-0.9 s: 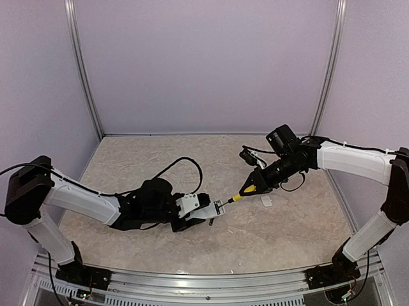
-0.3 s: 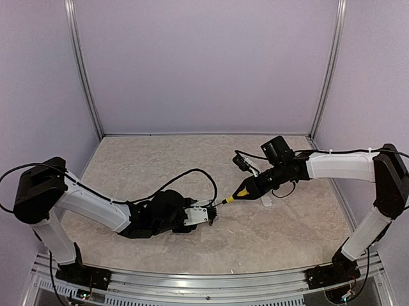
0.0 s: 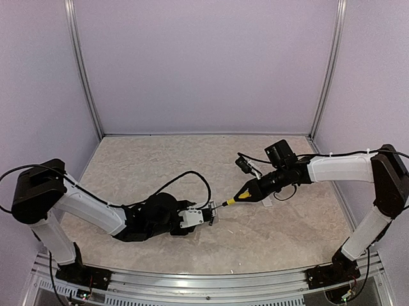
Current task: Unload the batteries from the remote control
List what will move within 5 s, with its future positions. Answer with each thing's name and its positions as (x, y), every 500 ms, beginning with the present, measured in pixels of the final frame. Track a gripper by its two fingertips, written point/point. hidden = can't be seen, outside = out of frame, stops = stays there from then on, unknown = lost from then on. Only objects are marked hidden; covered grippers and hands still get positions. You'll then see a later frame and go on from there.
white remote control: (198, 211) (195, 207) (198, 205) (202, 207) (204, 207) (203, 206) (202, 207) (200, 207) (199, 206) (199, 205) (195, 200)
yellow-handled screwdriver: (234, 200) (234, 195) (242, 192) (247, 184) (246, 188) (241, 192) (238, 195) (235, 196) (232, 196) (231, 198) (229, 191)
small black battery: (212, 209) (210, 203) (212, 200) (216, 203) (218, 203) (217, 202) (215, 203) (214, 203) (212, 203) (217, 225) (216, 229)
robot's left gripper: (195, 205)/(198, 220) (191, 200)/(197, 215) (194, 199)/(199, 214) (196, 205)/(200, 221) (199, 201)/(204, 217) (199, 200)/(204, 215) (198, 201)/(203, 216) (196, 200)/(201, 216) (195, 200)/(200, 215) (195, 200)/(200, 214) (191, 196)/(197, 209)
robot's right gripper: (236, 198)/(238, 198) (236, 195)/(237, 194) (246, 186)/(248, 185) (250, 185)/(252, 184) (251, 185)/(253, 185) (245, 189)/(247, 189) (239, 194)/(241, 193) (237, 193)/(239, 193) (233, 194)/(235, 194) (233, 197)/(235, 197) (232, 193)/(234, 193)

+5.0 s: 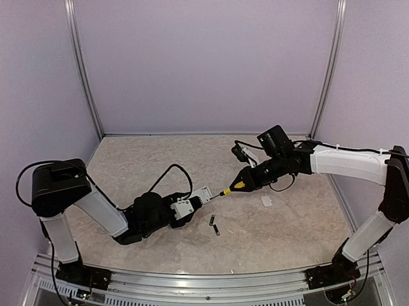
white remote control: (195, 200) (181, 174) (159, 172) (153, 185) (153, 188) stops
yellow-handled screwdriver: (229, 190) (241, 171) (252, 170) (251, 167) (249, 171) (247, 175) hidden (243, 193) stops
robot's left gripper: (189, 194)/(196, 208) (174, 163)/(187, 171) (147, 168)/(160, 168) (145, 183)/(157, 183) (146, 187)/(158, 188) (141, 189)/(163, 190) (135, 175)/(158, 176) (131, 173)/(155, 174) (127, 170)/(151, 171) (90, 149)/(116, 146) (71, 157)/(96, 151)
robot's right gripper: (231, 189)/(233, 188) (246, 169)/(249, 169) (255, 167)/(258, 168) (254, 166)/(257, 167) (250, 172)/(254, 172) (246, 174)/(249, 174) (241, 178)/(245, 177) (238, 197)/(247, 195) (235, 194)/(251, 189) (256, 136)/(281, 133) (289, 150)/(313, 152)

